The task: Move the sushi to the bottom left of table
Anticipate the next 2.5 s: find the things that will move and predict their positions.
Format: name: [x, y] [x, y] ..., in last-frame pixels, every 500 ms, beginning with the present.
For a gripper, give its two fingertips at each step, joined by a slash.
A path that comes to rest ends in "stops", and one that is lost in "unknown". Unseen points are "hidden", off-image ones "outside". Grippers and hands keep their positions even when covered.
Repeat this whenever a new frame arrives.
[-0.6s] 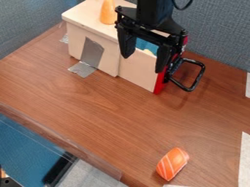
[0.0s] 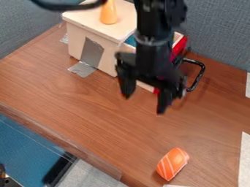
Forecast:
orange salmon sushi: [173, 164] [173, 164] [171, 163] [165, 155] [132, 119] [96, 100]
black robot gripper: [127, 98]/[161, 114] [138, 146]/[169, 169] [150, 163]/[175, 184] [150, 156]/[170, 171] [119, 122]/[139, 132] [85, 104]/[103, 110]

